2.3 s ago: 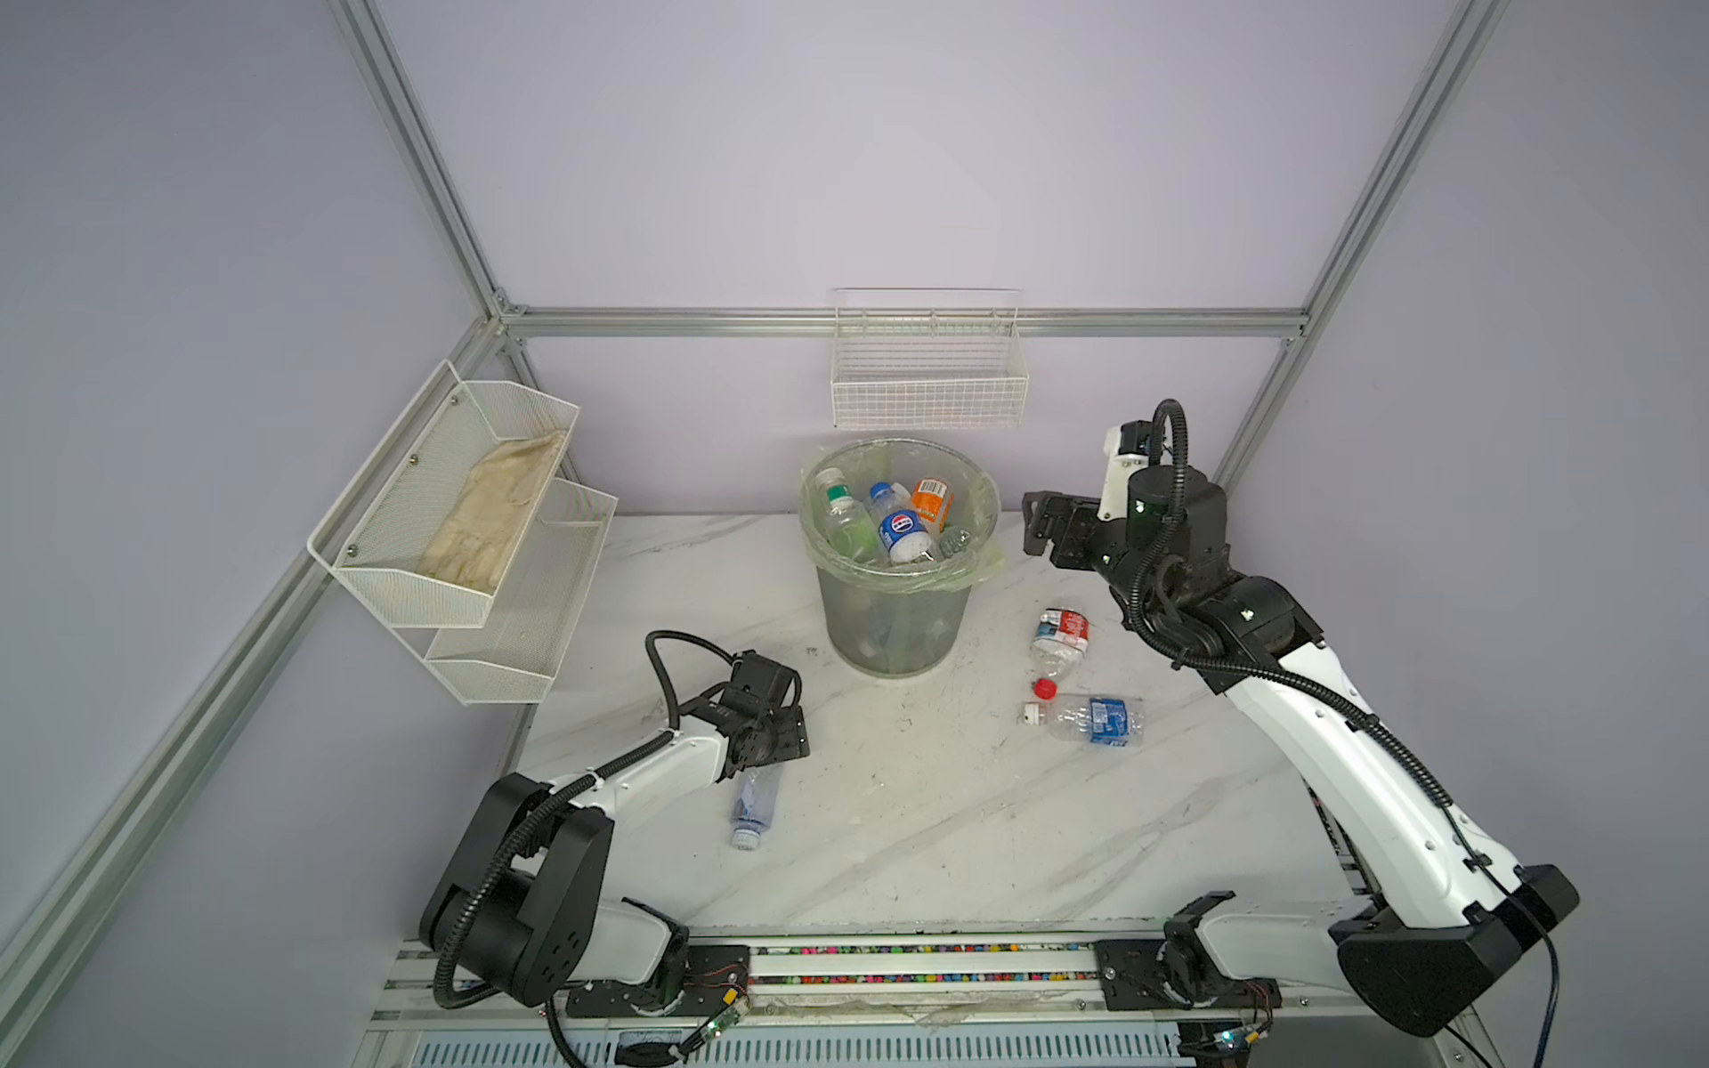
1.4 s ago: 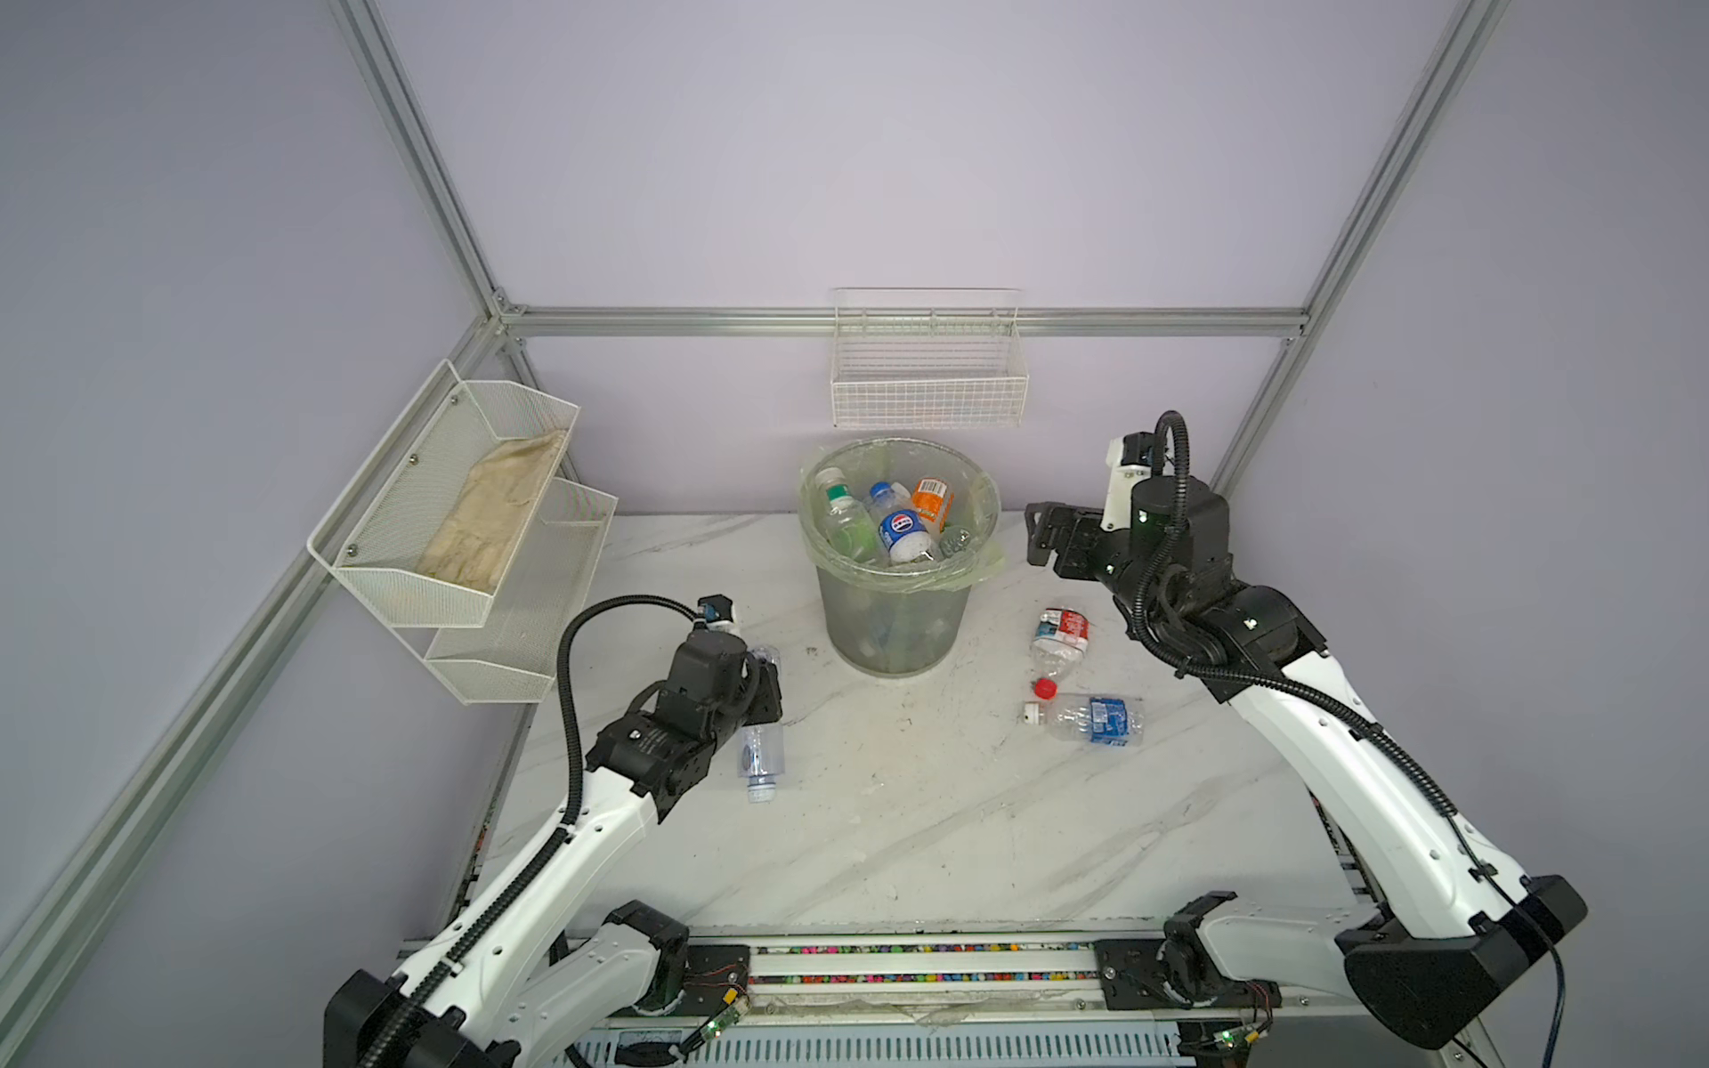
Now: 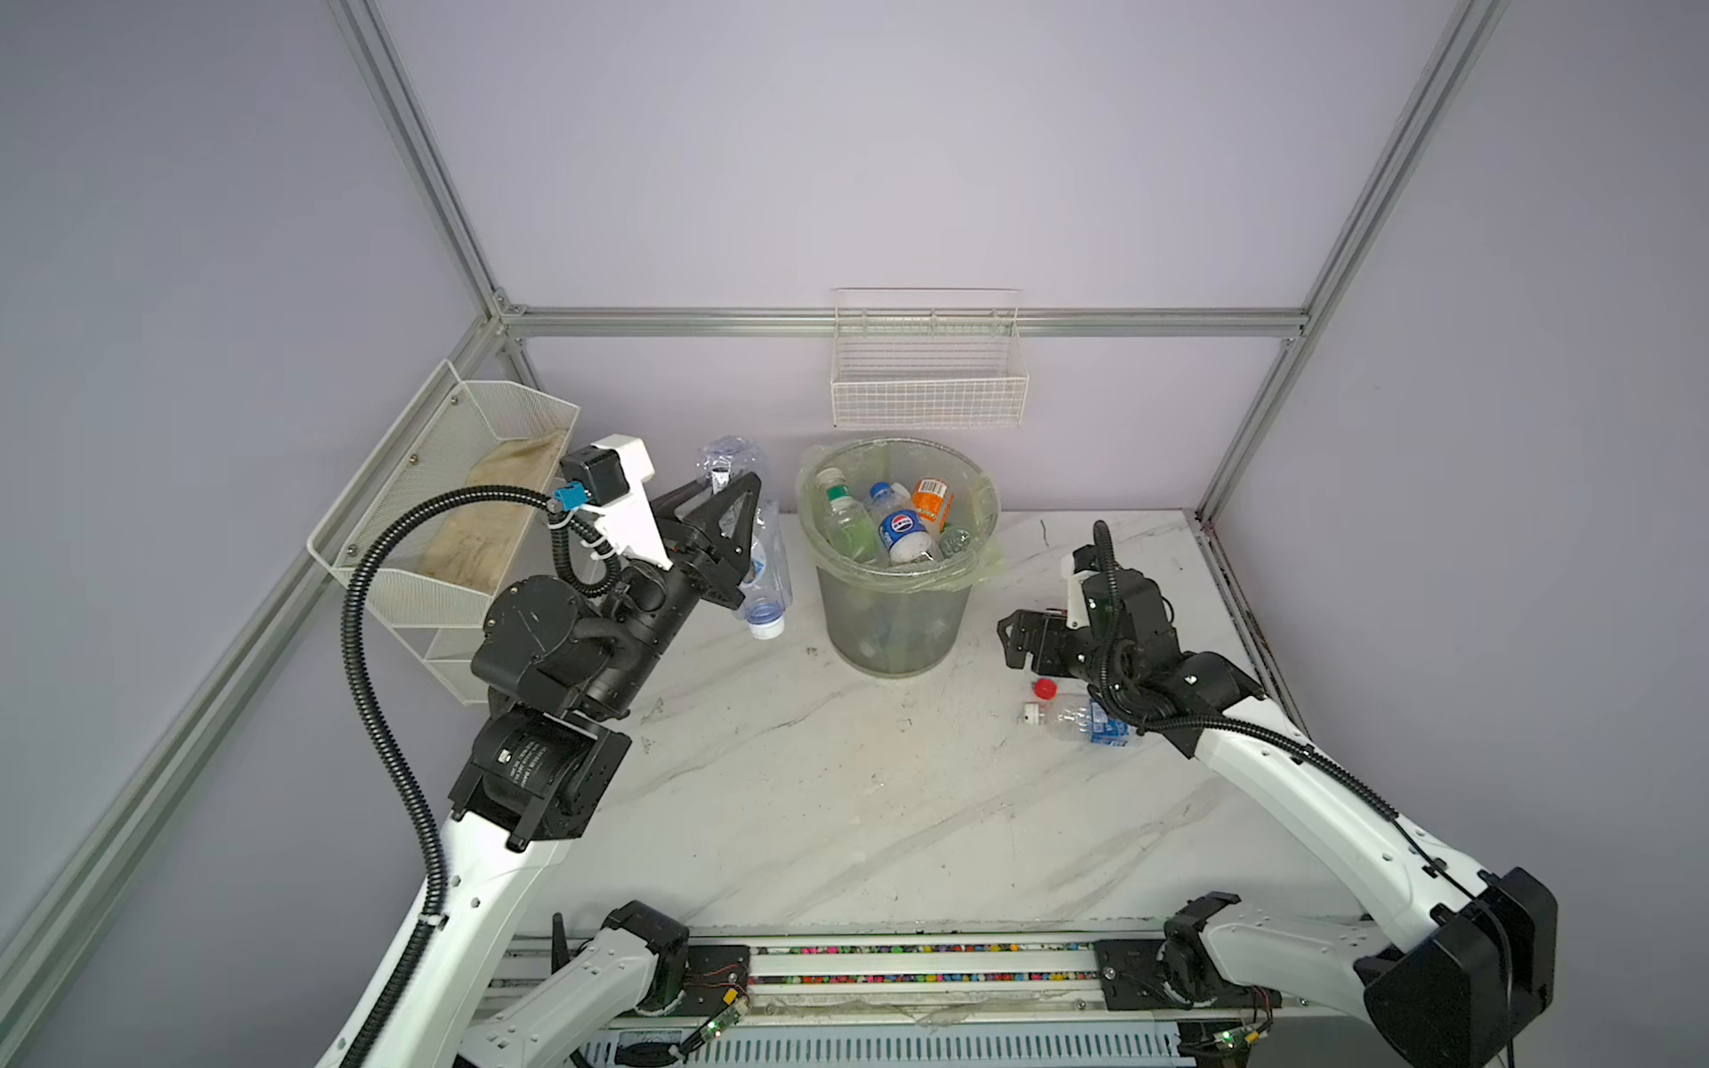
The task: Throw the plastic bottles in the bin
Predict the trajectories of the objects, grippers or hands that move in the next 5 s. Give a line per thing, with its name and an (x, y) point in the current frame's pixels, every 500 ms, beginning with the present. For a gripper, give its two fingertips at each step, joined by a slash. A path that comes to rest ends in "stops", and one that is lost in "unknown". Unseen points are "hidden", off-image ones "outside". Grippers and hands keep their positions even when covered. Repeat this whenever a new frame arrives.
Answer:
clear bottle with white cap: (748, 539) (777, 440) (885, 404) (925, 465) (927, 489) stops
robot's left gripper: (727, 472)/(752, 477) (726, 380)/(754, 388) (873, 340)/(897, 347) (928, 369)/(999, 392) (836, 266)/(932, 305) (808, 347)/(902, 385) (763, 457)/(853, 488) (728, 543)/(813, 563) (709, 620)/(787, 631) (706, 671)/(778, 673) (710, 691)/(779, 689)
robot's right gripper: (1001, 625)/(1064, 633) (998, 630)/(1059, 638) (1004, 625)/(1066, 634) (1008, 623)/(1070, 631) (1008, 624)/(1070, 631) (1014, 614)/(1077, 624) (1028, 598)/(1091, 614) (1048, 590)/(1109, 614) (1062, 587)/(1119, 617) (1061, 608)/(1115, 638) (1052, 629)/(1105, 657)

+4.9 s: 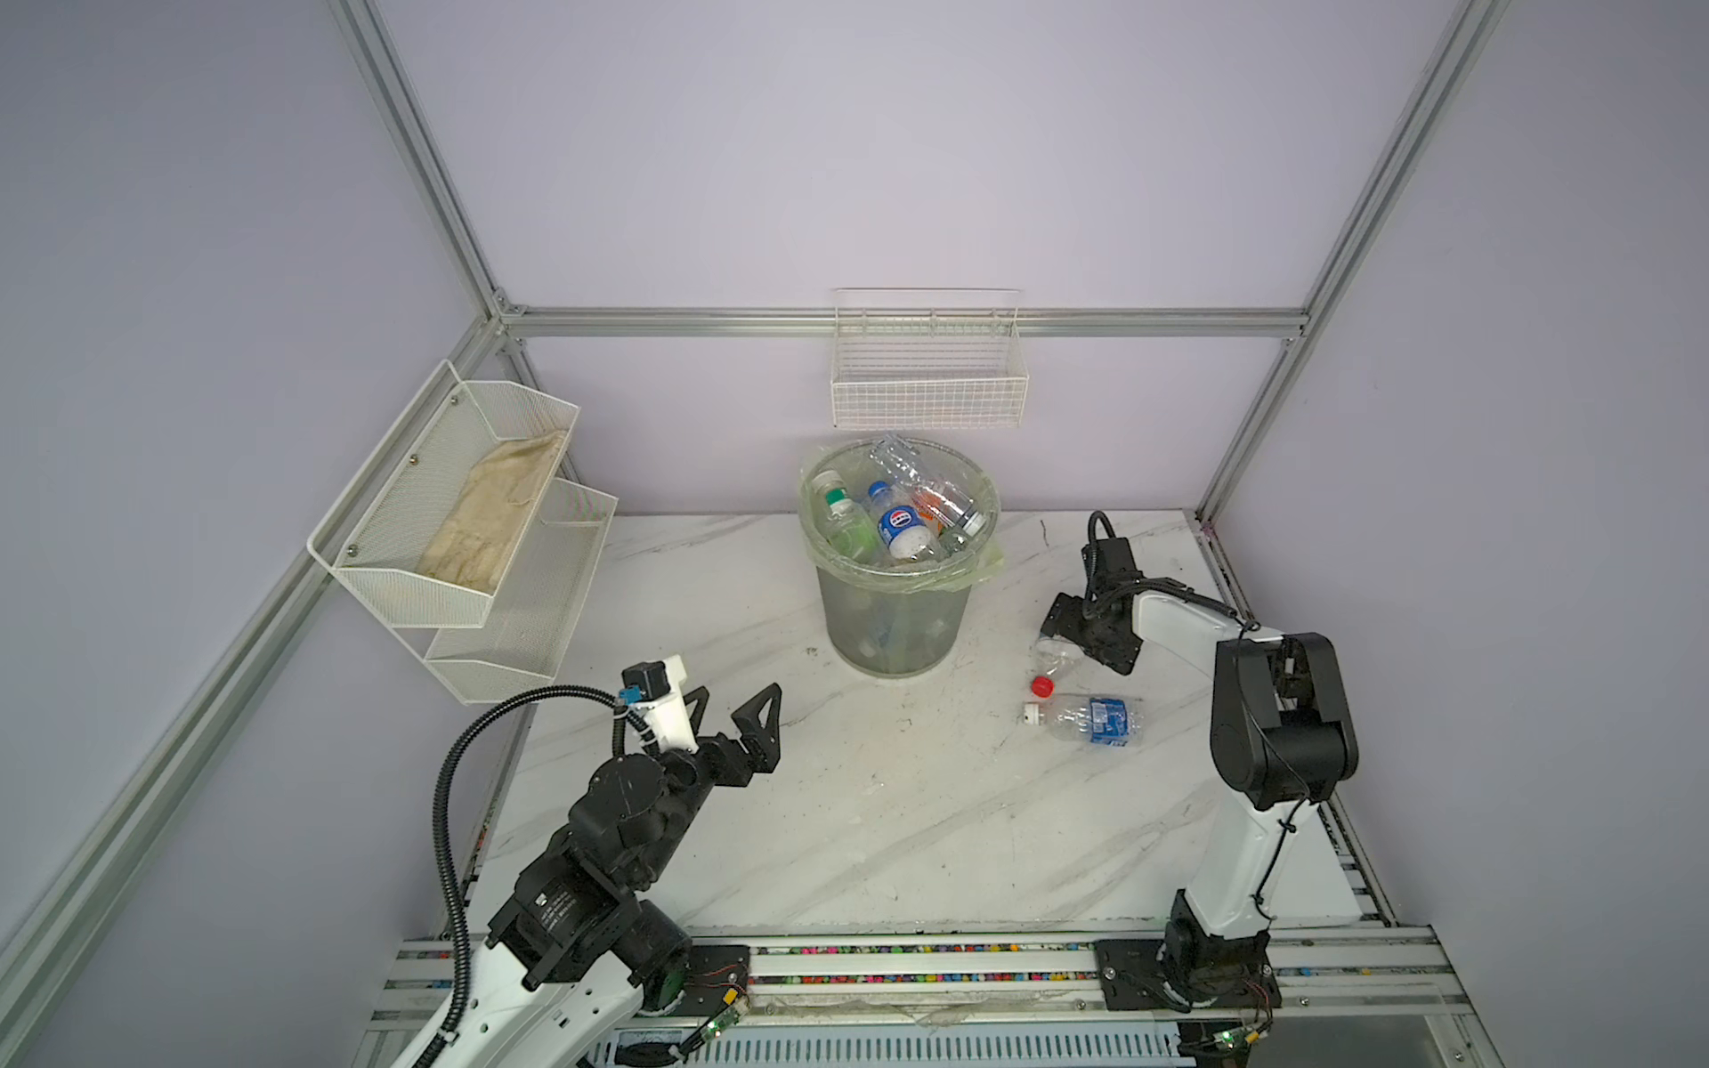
bottle with red cap and label: (1058, 646) (1060, 651) (1062, 643) (1073, 614) (1122, 559) (1151, 513) (1073, 513) (1058, 499) (974, 457) (935, 483) (945, 491)
robot's right gripper: (1053, 628)/(1107, 657) (1052, 635)/(1084, 652) (1055, 632)/(1075, 644) (1057, 586)/(1075, 596) (1109, 499)/(1123, 506) (1155, 468)/(1164, 469) (1075, 466)/(1085, 465) (1057, 454)/(1070, 452) (978, 394)/(993, 394) (909, 450)/(965, 459) (967, 402)/(1031, 413)

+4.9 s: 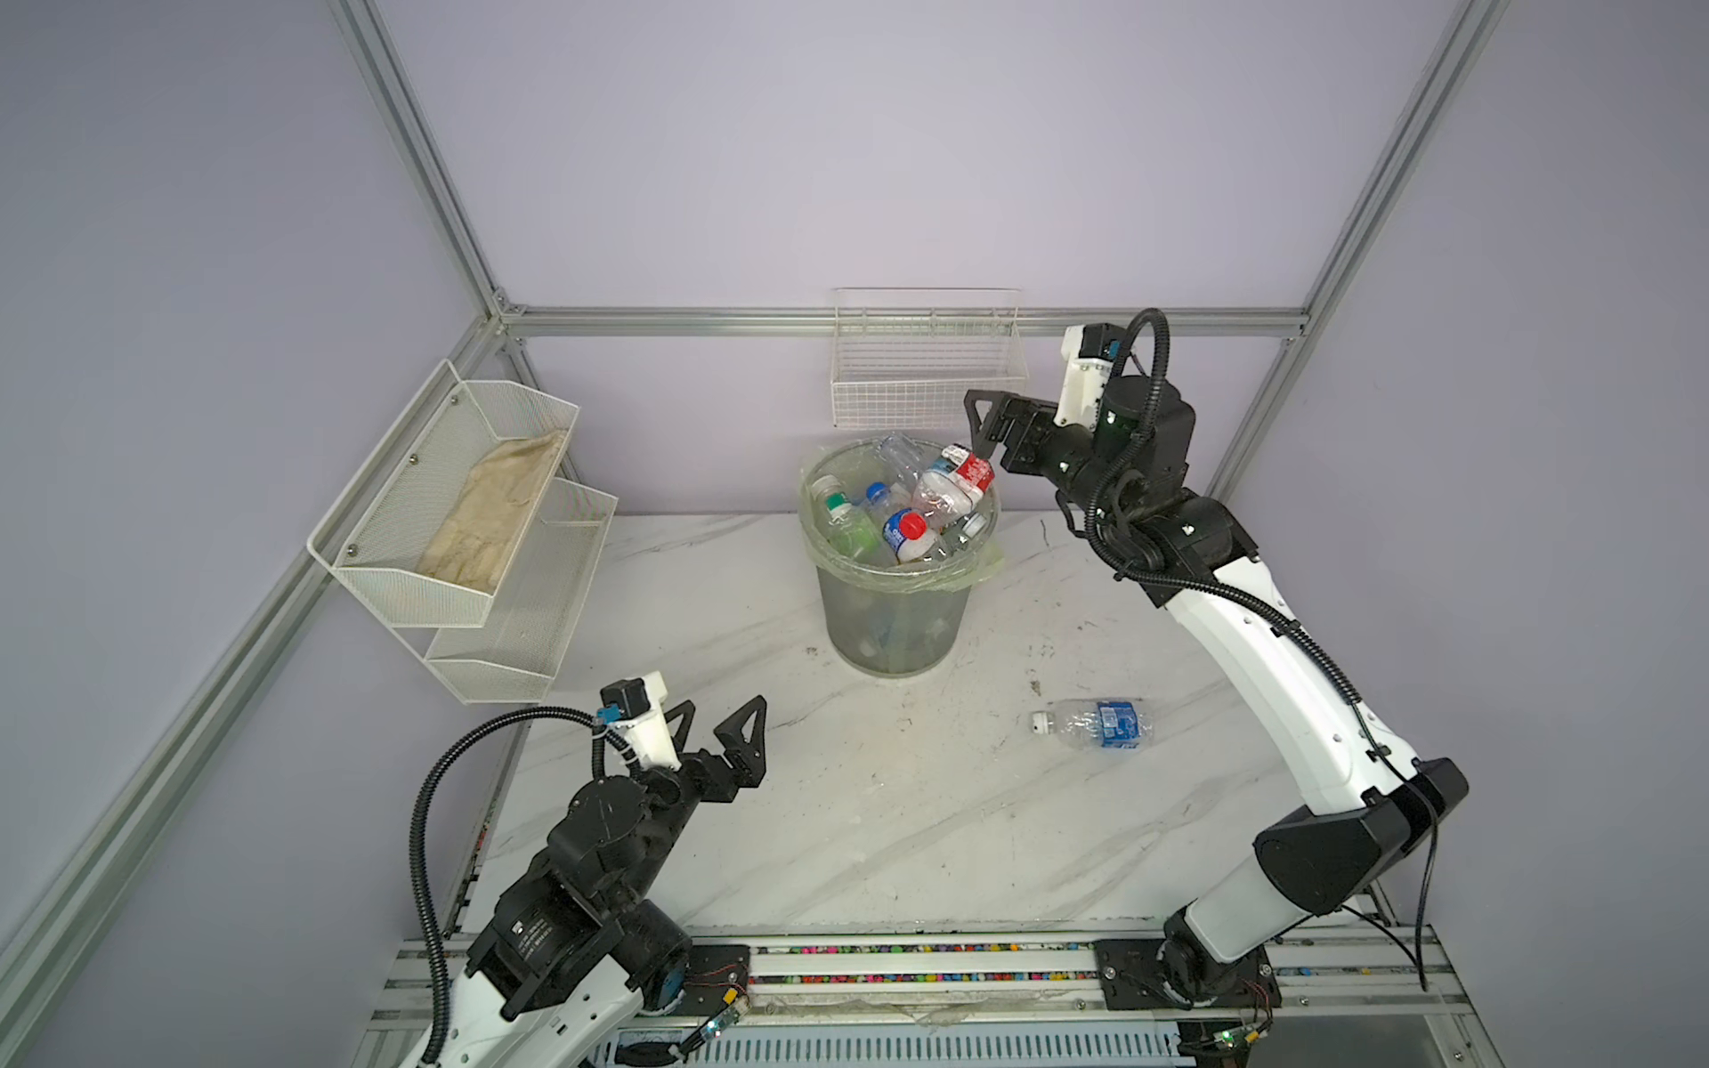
robot's left gripper: (696, 704)/(764, 700) (723, 706)/(792, 707) (778, 714)/(847, 735) (855, 710)/(920, 754) (872, 705)/(937, 751) (857, 691)/(926, 735) stops
robot's right gripper: (965, 398)/(1029, 408) (984, 414)/(1051, 426) (1004, 448)/(1070, 467) (1081, 505)/(1139, 543) (1087, 598)/(1137, 649) (1085, 654)/(1124, 712) (1092, 676)/(1128, 735) (1088, 701)/(1122, 759) (1086, 718)/(1115, 767) (1089, 725)/(1107, 756) (1080, 687)/(1095, 719)

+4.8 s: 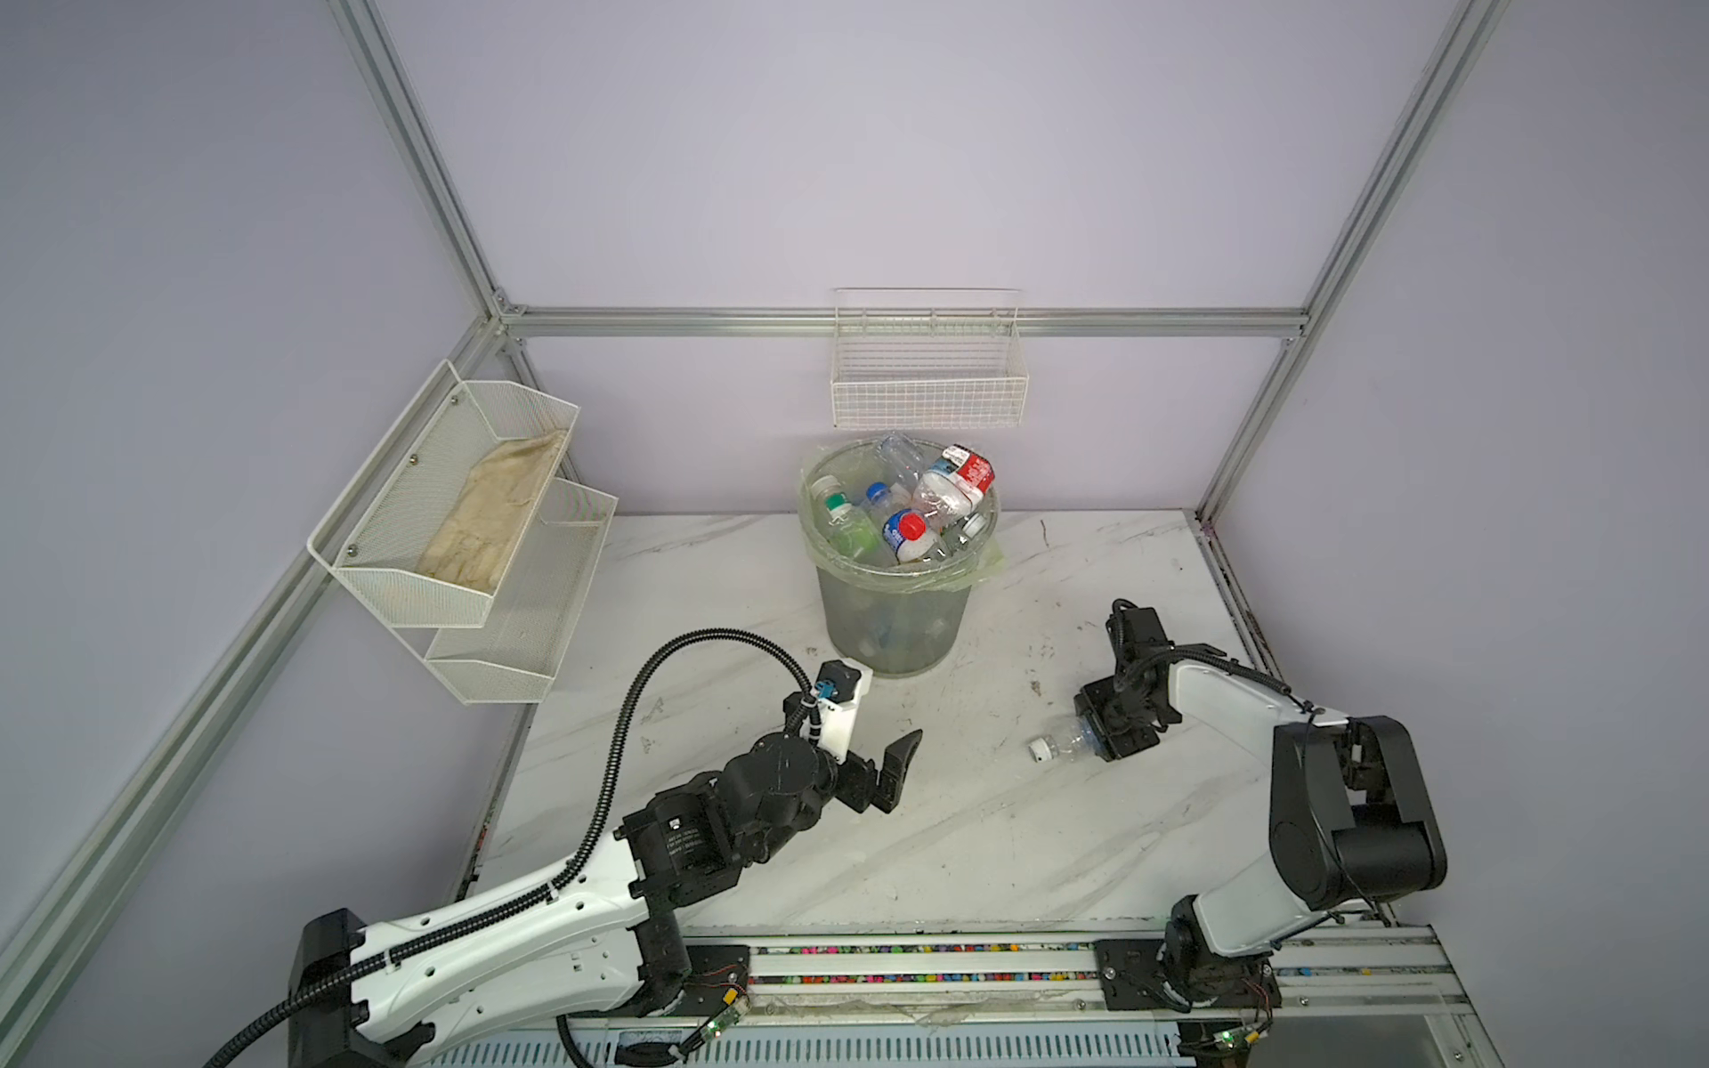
bottle with blue label: (1089, 732) (1070, 634) (1007, 505) (934, 479) (905, 451) (885, 470) (857, 517) stops
robot's left gripper: (849, 692)/(919, 733) (847, 692)/(917, 732) (769, 686)/(842, 704) (762, 701)/(830, 705) (740, 704)/(808, 704) (738, 708)/(805, 709) (727, 713)/(795, 713) (727, 713)/(795, 712) (728, 713)/(797, 713) (723, 709)/(794, 713) (696, 685)/(776, 687)
robot's right gripper: (1083, 720)/(1099, 752) (1067, 604)/(1077, 632) (981, 482)/(1003, 480) (883, 478)/(916, 464) (869, 440)/(906, 426) (842, 438)/(881, 427) (839, 446)/(914, 432) (870, 417)/(951, 406) (893, 432)/(974, 421) (930, 429)/(1015, 421) (998, 452)/(1085, 453)

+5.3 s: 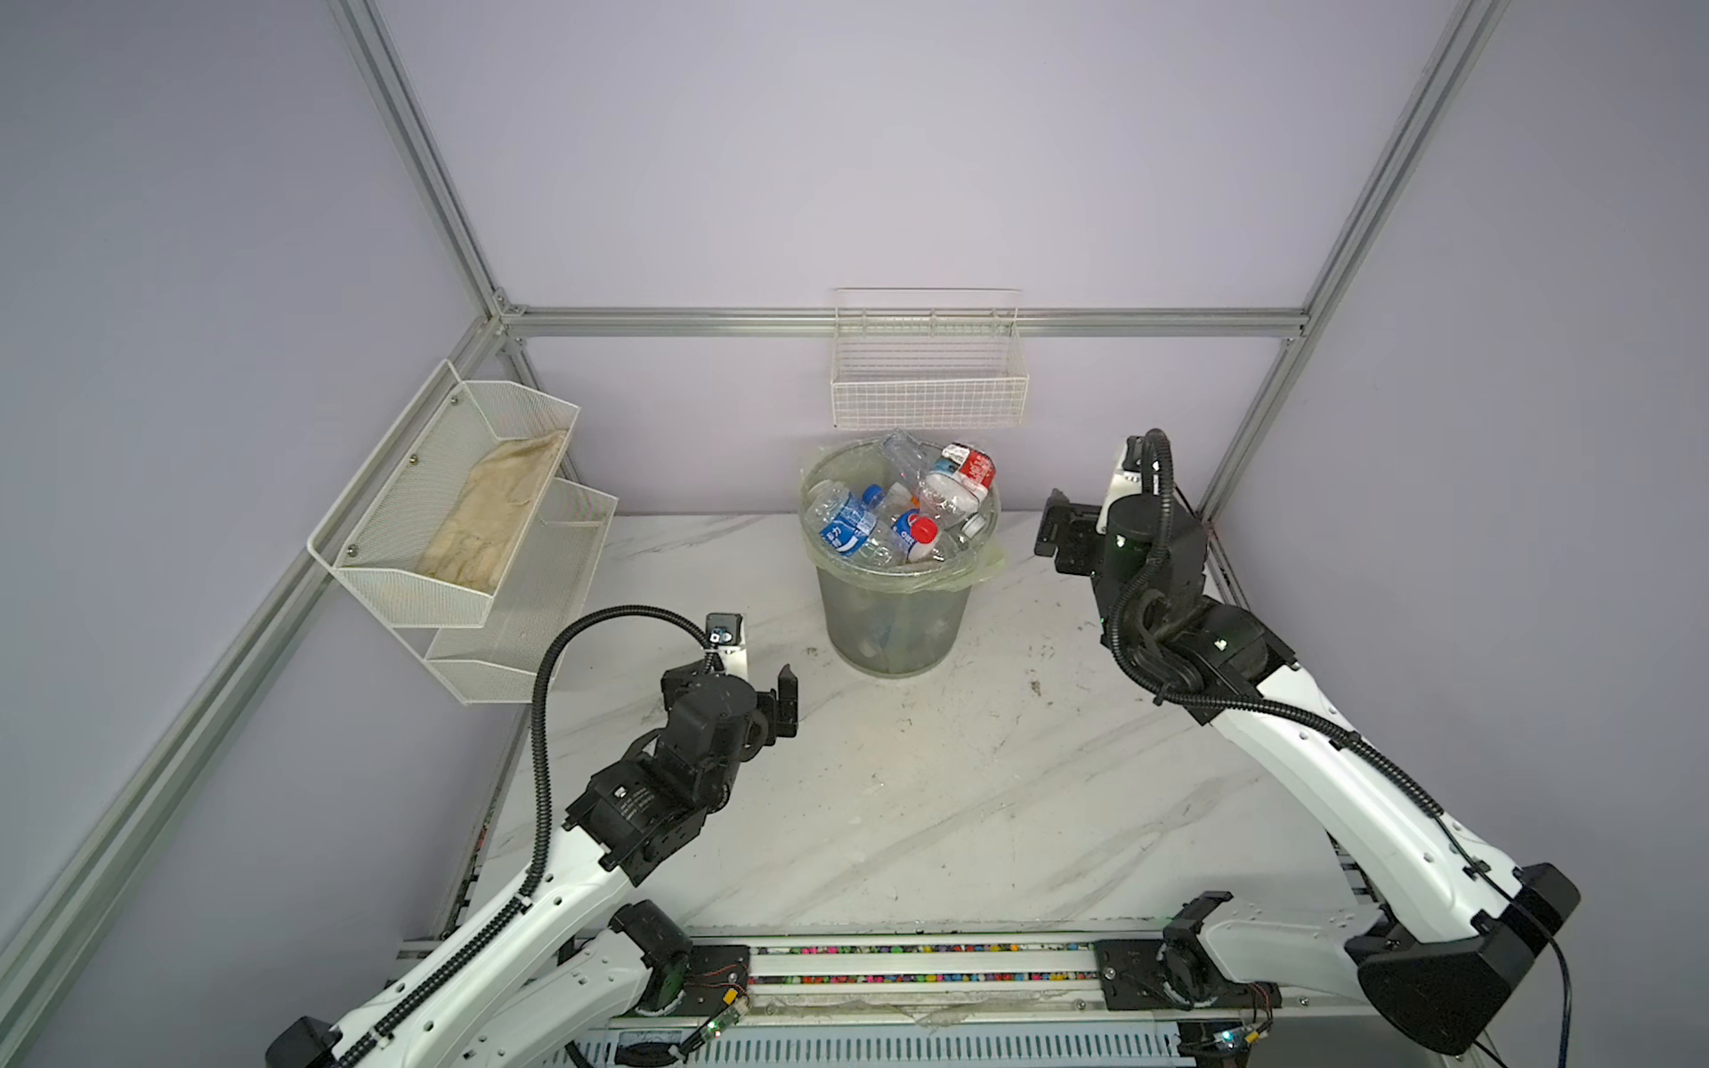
robot's left gripper: (705, 663)/(786, 669) (688, 657)/(768, 657) (658, 650)/(740, 642) (635, 669)/(717, 661) (634, 686)/(714, 677) (634, 698)/(712, 688) (633, 708)/(710, 698) (635, 720)/(709, 709) (637, 717)/(710, 704) (632, 708)/(705, 693) (623, 700)/(696, 680)
robot's right gripper: (1054, 493)/(1139, 501) (1079, 553)/(1163, 564) (1084, 582)/(1166, 593) (1084, 611)/(1163, 622) (1088, 628)/(1167, 641) (1088, 644)/(1164, 658) (1082, 657)/(1157, 672) (1079, 665)/(1152, 679) (1091, 657)/(1163, 675) (1099, 644)/(1169, 665) (1099, 641)/(1169, 661)

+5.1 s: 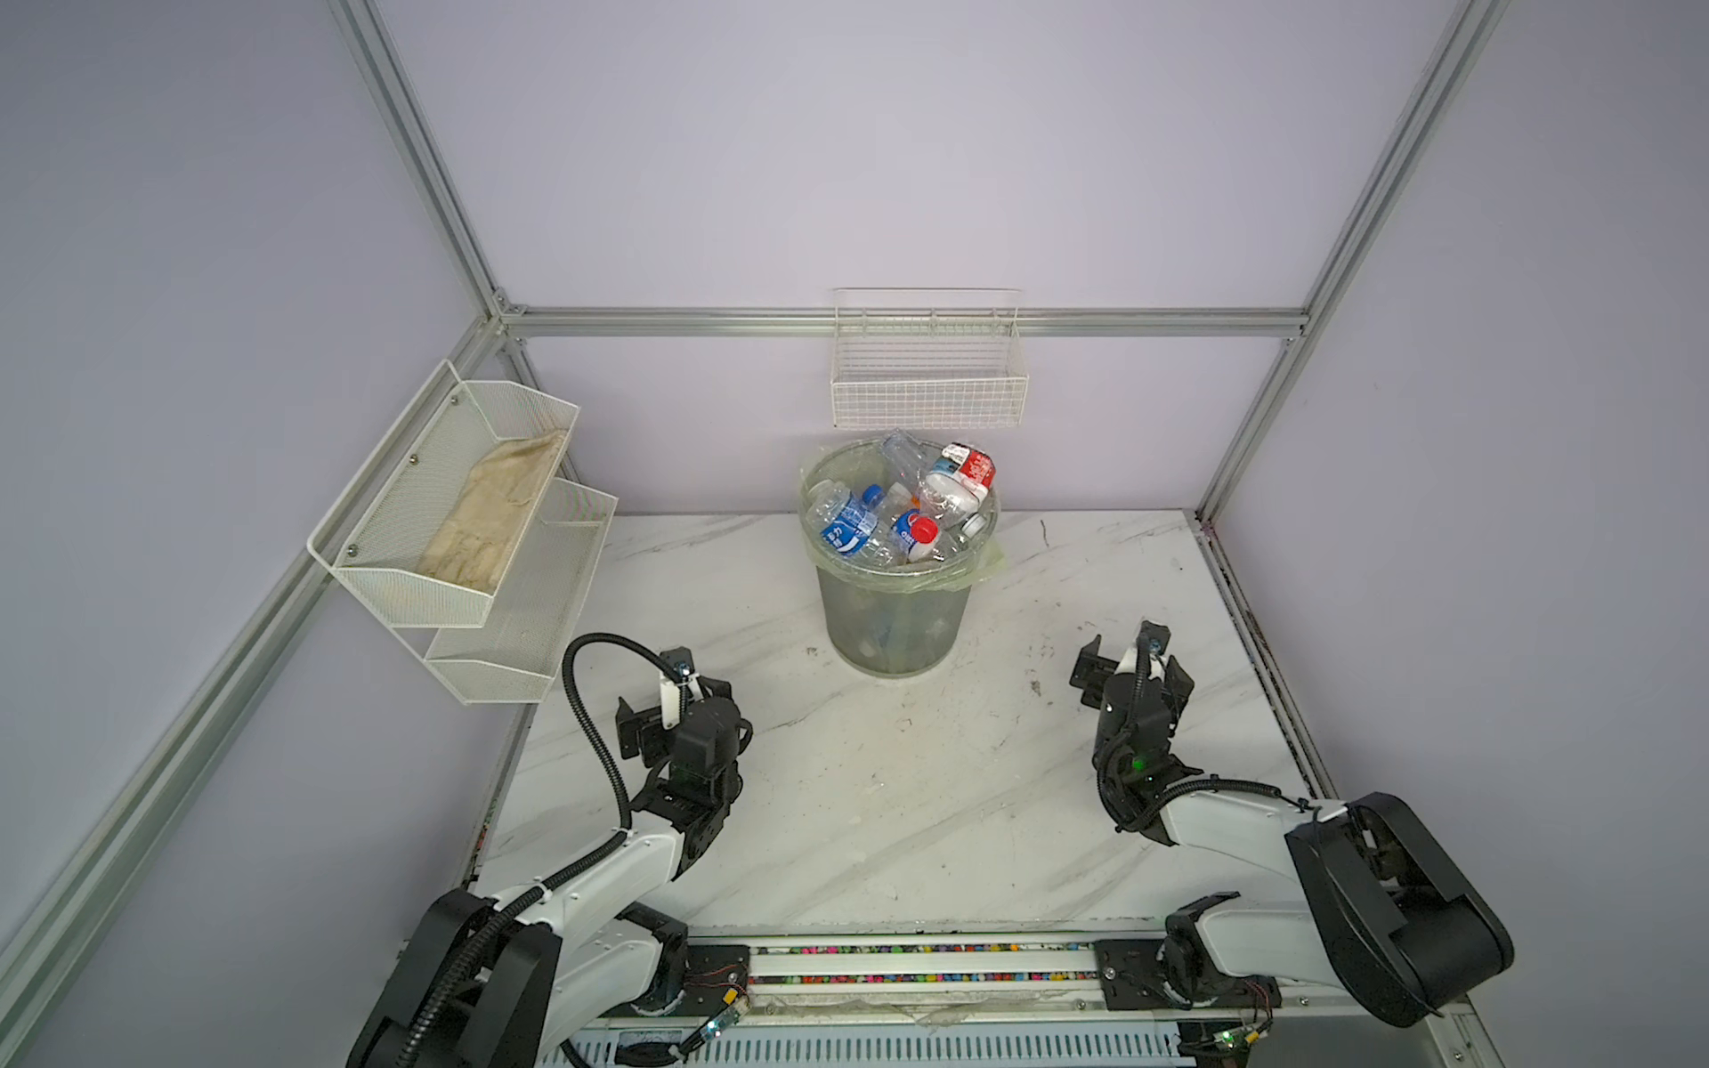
robot's left gripper: (622, 698)/(695, 678) (622, 687)/(693, 668) (619, 678)/(690, 657) (615, 676)/(686, 652) (605, 685)/(675, 656) (627, 676)/(699, 657) (653, 672)/(724, 667) (649, 673)/(718, 667) (639, 665)/(707, 656) (665, 654)/(731, 655) (664, 658)/(730, 659)
robot's right gripper: (1099, 638)/(1169, 658) (1103, 630)/(1172, 650) (1106, 621)/(1173, 641) (1109, 644)/(1173, 663) (1087, 654)/(1153, 664) (1072, 657)/(1139, 660) (1080, 629)/(1146, 636) (1090, 609)/(1154, 620) stops

